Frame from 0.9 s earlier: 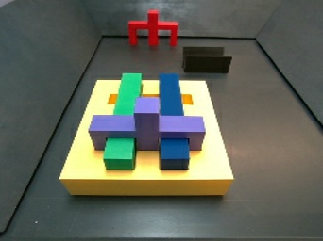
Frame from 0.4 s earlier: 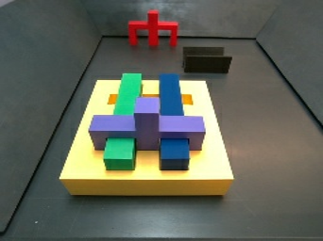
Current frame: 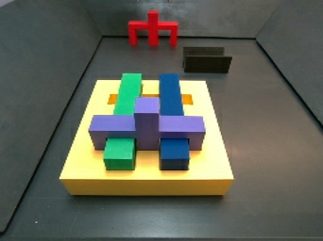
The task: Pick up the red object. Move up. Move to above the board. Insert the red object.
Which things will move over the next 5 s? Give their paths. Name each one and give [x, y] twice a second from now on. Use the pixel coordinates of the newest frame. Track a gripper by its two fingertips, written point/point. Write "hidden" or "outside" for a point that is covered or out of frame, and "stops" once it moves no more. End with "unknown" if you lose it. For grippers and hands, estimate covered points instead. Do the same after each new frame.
red three-legged block: [153, 28] [153, 28] [153, 28] [153, 28] [154, 28] [152, 27] [151, 26] [151, 23] [151, 14] hidden hidden
robot gripper: [138, 2]/[168, 2] [138, 4]/[168, 3] [139, 15]/[167, 15] [142, 19]/[165, 19] [146, 19]/[161, 19] [146, 19]/[158, 19] [145, 18]/[157, 18] [145, 15]/[157, 15] [145, 5]/[157, 5] outside outside

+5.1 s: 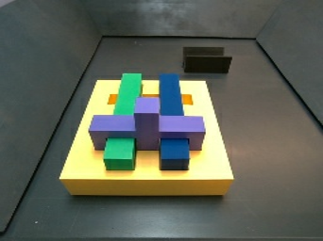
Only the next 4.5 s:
red three-legged block: hidden hidden [153, 0] [153, 1] [152, 35] [149, 55] [147, 65] [147, 73] [148, 75] [149, 76]
robot gripper: outside outside outside outside [138, 27]/[165, 27] [135, 40]/[161, 40] [134, 51]/[160, 51] [134, 60]/[159, 60] [135, 61]/[160, 61] [136, 63]/[161, 63]

